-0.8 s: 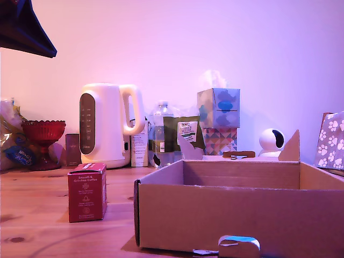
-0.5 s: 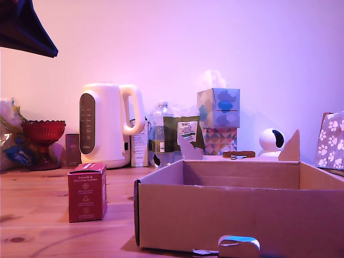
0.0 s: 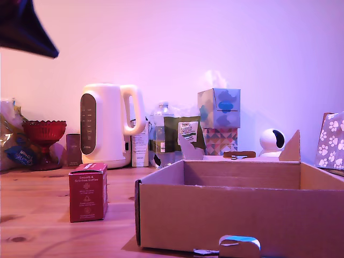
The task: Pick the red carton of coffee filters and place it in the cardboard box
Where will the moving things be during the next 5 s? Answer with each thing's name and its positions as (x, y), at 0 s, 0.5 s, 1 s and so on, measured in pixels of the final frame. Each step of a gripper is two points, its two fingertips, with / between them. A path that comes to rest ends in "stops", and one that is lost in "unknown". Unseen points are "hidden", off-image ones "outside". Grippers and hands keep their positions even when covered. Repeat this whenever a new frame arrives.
red AeroPress coffee filter carton: (88, 192) (88, 192) (88, 192) (88, 192) (90, 192) (86, 157) (100, 115) (152, 96) (213, 91) (236, 155) (246, 186)
black robot gripper: (54, 58)/(58, 54) (68, 111)/(73, 109) (64, 129)/(99, 118) (74, 152)/(114, 145) (80, 180)/(108, 178) (75, 159)/(98, 158) (86, 117)/(108, 115) (137, 99)/(159, 96) (200, 95)/(223, 90) (222, 153)/(246, 154) (224, 158)/(261, 150)

